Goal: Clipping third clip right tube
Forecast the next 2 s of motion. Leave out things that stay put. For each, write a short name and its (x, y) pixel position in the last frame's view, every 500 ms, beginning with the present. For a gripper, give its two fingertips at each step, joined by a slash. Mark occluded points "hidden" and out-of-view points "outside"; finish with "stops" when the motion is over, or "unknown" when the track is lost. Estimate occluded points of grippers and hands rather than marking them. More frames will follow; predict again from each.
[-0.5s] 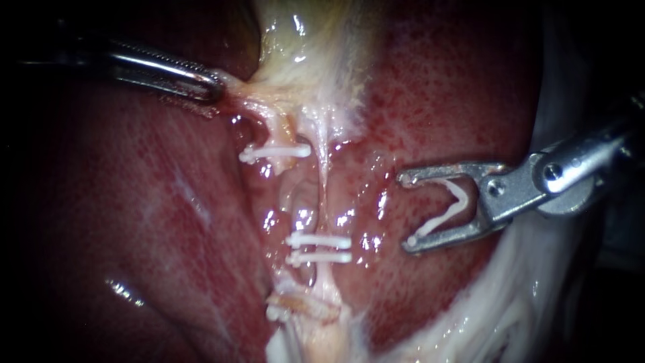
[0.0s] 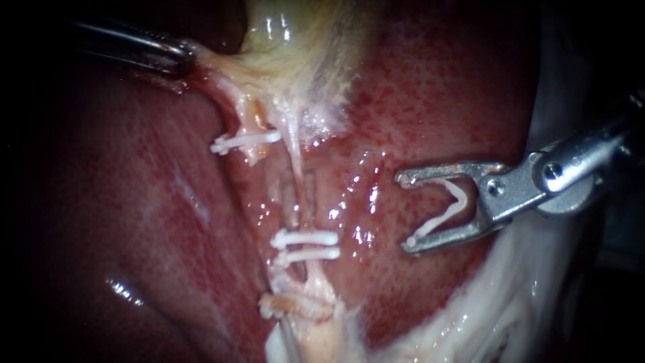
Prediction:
white surgical clip: (436, 209) (380, 190) (321, 194) (313, 189) (304, 185)
right gripper: (396, 176)/(402, 247) (343, 161)/(340, 225) (303, 166)/(284, 224) (286, 166)/(275, 214) (268, 166)/(266, 204)

